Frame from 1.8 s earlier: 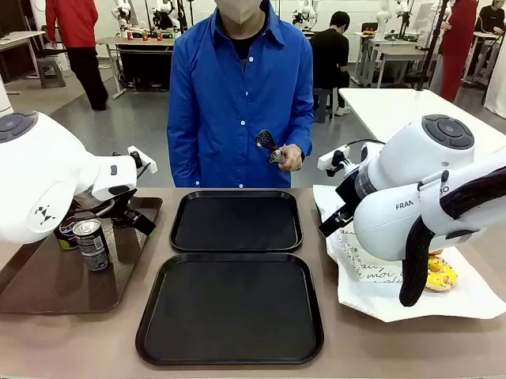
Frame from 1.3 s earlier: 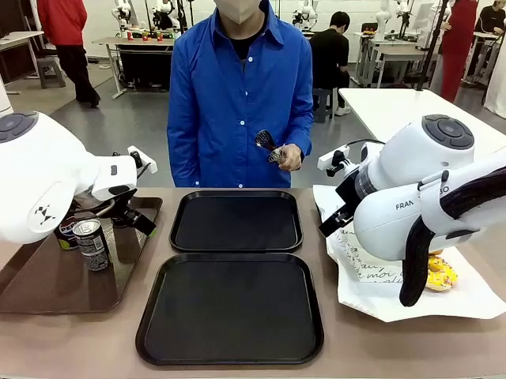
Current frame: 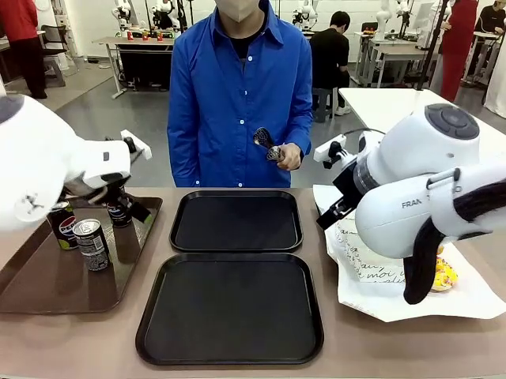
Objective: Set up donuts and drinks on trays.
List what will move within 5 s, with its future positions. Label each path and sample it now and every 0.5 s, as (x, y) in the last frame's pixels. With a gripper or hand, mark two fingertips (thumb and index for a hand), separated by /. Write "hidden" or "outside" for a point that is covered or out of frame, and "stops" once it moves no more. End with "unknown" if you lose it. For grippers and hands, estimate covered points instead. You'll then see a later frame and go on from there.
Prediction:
chocolate glazed donut: hidden hidden hidden (395, 213) (395, 213) (395, 213) (395, 213) (395, 208) (395, 186) (382, 157) (328, 154)
white paper holder with script: (359, 219) (359, 219) (359, 219) (359, 219) (359, 219) (359, 219) (359, 219) (357, 219) (356, 220) (344, 206) (300, 185)
metal tongs: (271, 147) (266, 149) (261, 151) (257, 152) (281, 155) (359, 164) (405, 181) (408, 187) (397, 176) (376, 159) (340, 156)
human hand on the left: outside outside outside outside outside outside (194, 195)/(188, 204) (211, 180)/(207, 188) (267, 177)/(268, 183) (317, 189)/(324, 197) (283, 177)/(284, 191)
human hand on the right: (279, 148)/(277, 163) (273, 149)/(271, 166) (268, 150)/(265, 168) (262, 151)/(261, 169) (288, 151)/(290, 168) (356, 156)/(368, 170) (398, 171)/(415, 181) (402, 176)/(418, 185) (389, 169)/(402, 178) (367, 158)/(375, 169) (339, 154)/(343, 164)
robot's left gripper: (147, 220)/(120, 202) (111, 206)/(87, 185) (84, 212)/(63, 188) (70, 195)/(53, 194) (19, 165)/(26, 197) outside outside outside outside outside outside
robot's right gripper: (346, 205)/(320, 225) (386, 205)/(359, 232) (417, 205)/(389, 234) (457, 221)/(436, 219) (482, 216)/(480, 180) outside outside stops

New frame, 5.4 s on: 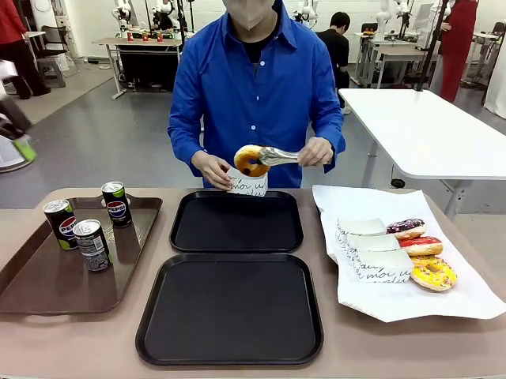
black Pepsi can: (92, 245) (92, 245) (92, 245) (92, 245) (92, 245) (92, 245) (92, 245) (92, 245) (92, 245) (88, 241) (74, 226)
chocolate glazed donut: (252, 161) (247, 172) (267, 233) (283, 317) stops
white paper holder with script: (247, 182) (247, 181) (264, 253) (282, 325) stops
metal tongs: (288, 157) (285, 156) (315, 150) (318, 146) (305, 146) (277, 144) (259, 142) (281, 147) (322, 155) (390, 179) (420, 199)
human hand on the left: (231, 168)/(232, 181) (229, 170)/(231, 180) (243, 233)/(244, 253) (257, 303)/(258, 328) (222, 169)/(219, 176) (179, 194)/(174, 202) outside outside outside outside (198, 192)/(193, 202)
human hand on the right: (302, 151)/(300, 163) (300, 152)/(297, 166) (307, 148)/(309, 162) (309, 144)/(308, 157) (299, 145)/(300, 159) (274, 148)/(270, 162) (258, 147)/(252, 161) (281, 149)/(283, 166) (322, 153)/(334, 169) (388, 171)/(408, 181) (416, 187)/(435, 196)
robot's left gripper: (28, 159)/outside (90, 193)/(47, 195) (90, 196)/(47, 195) (90, 196)/(47, 196) (102, 219)/(58, 219) (110, 223)/(69, 221) (108, 232)/(68, 230) (112, 240)/(73, 238) (102, 245)/(83, 244) (93, 247)/(90, 247) (89, 225)/(62, 224)

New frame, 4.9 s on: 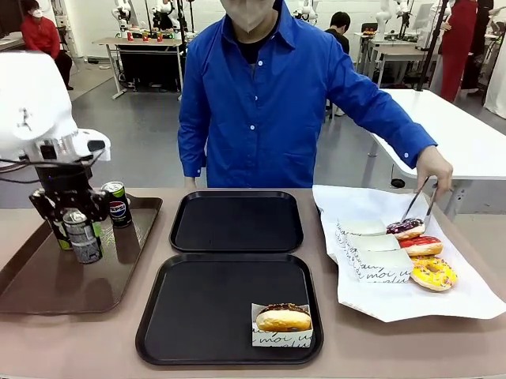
black Pepsi can: (83, 236) (52, 205) (54, 201) (96, 207) (176, 231) (197, 251) (202, 266) stops
dark donut with white sprinkles: (406, 230) (404, 204) (393, 168) (352, 158) (292, 145) (258, 152) (241, 165) (262, 190) (274, 222) stops
white paper holder with script: (362, 234) (362, 234) (362, 234) (333, 220) (260, 185) (242, 175) (242, 176) (263, 201) (275, 230) stops
metal tongs: (421, 201) (407, 184) (383, 165) (352, 158) (312, 149) (289, 150) (282, 150) (314, 135) (316, 134) (299, 133) (283, 132)
human hand on the left: (197, 195)/(191, 204) (233, 183)/(232, 192) (304, 194)/(311, 204) (311, 205)/(319, 221) (242, 169)/(249, 185) (224, 163)/(229, 176) (224, 170)/(228, 180) (245, 193)/(249, 205) (248, 213)/(249, 227) (206, 200)/(204, 211) (179, 193)/(175, 201)
human hand on the right: (418, 188)/(437, 197) (400, 178)/(416, 183) (372, 162)/(386, 168) (347, 155)/(356, 164) (319, 146)/(323, 158) (299, 147)/(300, 158) (289, 149)/(289, 159) (309, 142)/(306, 155) (311, 141)/(306, 154) (295, 143)/(289, 156) (280, 143)/(273, 155)
robot's left gripper: (96, 234)/(70, 234) (59, 194)/(28, 194) (64, 201)/(34, 200) (106, 192)/(79, 188) (185, 226)/(164, 217) (214, 262)/(196, 251) (215, 265)/(194, 251) (218, 256)/(189, 239) (193, 224)/(160, 209) (113, 198)/(72, 191) (105, 200)/(62, 194)

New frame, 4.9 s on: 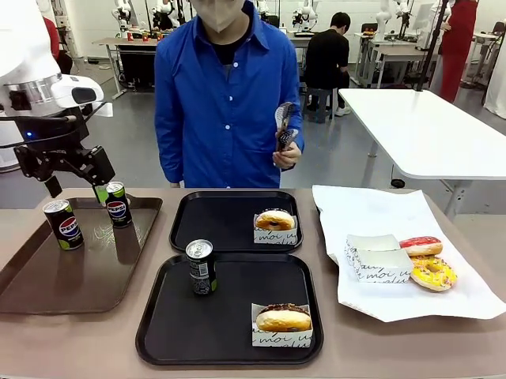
black Pepsi can: (63, 225) (63, 225) (63, 225) (63, 225) (63, 225) (63, 225) (63, 225) (63, 225) (65, 224) (60, 216) (32, 191)
red glazed donut: (421, 246) (421, 246) (421, 246) (421, 246) (421, 246) (418, 234) (414, 221) (403, 197) (389, 177) (373, 159) (322, 136)
white paper holder with script: (372, 250) (372, 250) (372, 250) (372, 250) (372, 250) (371, 250) (370, 250) (370, 250) (370, 250) (337, 224) (248, 163)
metal tongs: (285, 133) (273, 128) (279, 133) (352, 152) (439, 209) (430, 204) (420, 199) (402, 186) (385, 171) (371, 160) (331, 145)
human hand on the left: (179, 193)/(175, 201) outside outside outside (200, 195)/(195, 203) (210, 182)/(206, 190) (220, 169)/(217, 178) (259, 155)/(259, 163) (320, 210)/(325, 222) (324, 198)/(326, 214) (230, 150)/(234, 163)
human hand on the right: (282, 144)/(275, 156) (272, 140)/(265, 152) (277, 144)/(271, 156) (352, 151)/(361, 164) (437, 195)/(461, 203) (424, 192)/(445, 198) (411, 189)/(429, 193) (392, 178)/(407, 179) (375, 168)/(391, 173) (363, 158)/(375, 167) (336, 145)/(334, 160)
robot's left gripper: (103, 200)/(60, 195) (102, 193)/(59, 189) (57, 170)/(17, 174) (83, 190)/(46, 194) (84, 202)/(48, 204) (82, 212)/(45, 214) (82, 220)/(45, 221) (80, 222)/(50, 223) (72, 223)/(61, 223) (70, 218)/(61, 218) (45, 185)/(16, 184)

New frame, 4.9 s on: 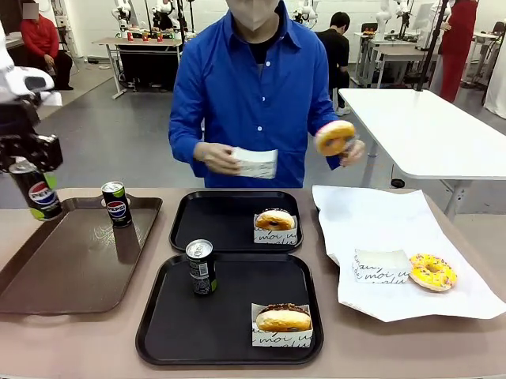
black Pepsi can: (36, 191) (16, 189) (51, 173) (98, 173) (152, 183) (94, 198) (59, 207) (57, 210) (56, 211) (90, 180) (126, 167)
red glazed donut: (335, 138) (267, 130) (237, 146) (239, 164) (264, 183) (272, 195) (274, 199) stops
white paper holder with script: (255, 163) (221, 167) (224, 163) (239, 173) (263, 193) (271, 203) stops
metal tongs: (342, 147) (289, 137) (271, 142) (281, 139) (310, 130) (315, 129) (306, 128) (290, 128) (286, 128) (305, 132) (325, 135)
human hand on the left: (236, 150)/(240, 163) (206, 152)/(209, 164) (207, 151)/(210, 160) (223, 162)/(225, 171) (247, 182)/(250, 191) (249, 188)/(250, 198) (225, 190)/(224, 200) (186, 192)/(183, 200) (180, 191)/(175, 200) (205, 177)/(200, 183) (279, 171)/(277, 182)
human hand on the right: (345, 147)/(342, 162) (299, 138)/(299, 152) (279, 139)/(278, 149) (283, 137)/(282, 148) (303, 135)/(302, 147) (308, 134)/(307, 147) (300, 136)/(298, 148) (287, 138)/(282, 150) (284, 139)/(278, 150) (299, 142)/(295, 154) (316, 141)/(315, 154)
robot's left gripper: (54, 188)/(27, 188) (30, 184)/outside (52, 177)/(24, 176) (125, 157)/(101, 155) (173, 177)/(153, 174) (115, 191)/(95, 188) (66, 205)/(45, 202) (69, 207)/(47, 204) (69, 207)/(47, 204) (100, 177)/(78, 174) (141, 165)/(121, 161)

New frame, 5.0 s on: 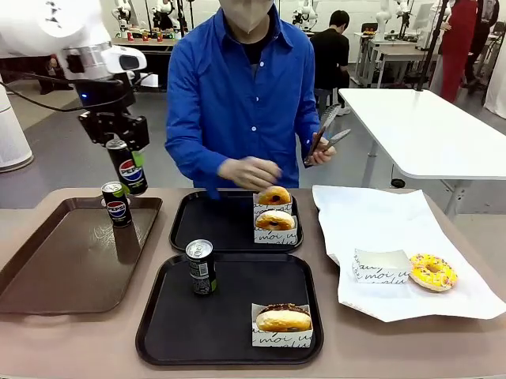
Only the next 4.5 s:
black Pepsi can: (126, 167) (161, 173) (176, 186) (28, 244) (14, 249) (18, 246) (22, 243) (62, 218) (140, 191) (109, 217)
yellow sprinkled donut: (432, 272) (432, 272) (432, 272) (432, 272) (432, 272) (355, 217) (277, 161) (226, 138) (237, 151) (269, 230)
white paper holder with script: (382, 267) (382, 267) (351, 205) (213, 178) (212, 167) (219, 162) (226, 157) (228, 153) (241, 163) (272, 242)
metal tongs: (325, 135) (335, 133) (338, 134) (406, 212) (420, 229) (360, 189) (301, 148) (260, 130) (287, 122) (327, 128)
human hand on the left: (279, 171)/(277, 182) (368, 260)/(376, 277) (334, 208)/(337, 220) (202, 163)/(201, 178) (202, 154)/(199, 170) (206, 150)/(206, 163) (210, 145)/(213, 157) (209, 141)/(213, 151) (219, 152)/(223, 161) (248, 221)/(252, 239)
human hand on the right: (316, 141)/(315, 154) (319, 137)/(323, 148) (330, 139)/(338, 150) (383, 194)/(402, 205) (398, 213)/(414, 223) (351, 180)/(362, 189) (303, 146)/(309, 155) (268, 129)/(271, 139) (294, 132)/(296, 144) (319, 132)/(321, 145)
robot's left gripper: (141, 165)/(121, 161) (172, 172)/(154, 167) (186, 188)/(168, 182) (49, 238)/(37, 225) (22, 250)/(11, 235) (20, 253)/(9, 239) (20, 253)/(9, 239) (69, 218)/(56, 206) (150, 189)/(137, 179) (136, 210)/(127, 200)

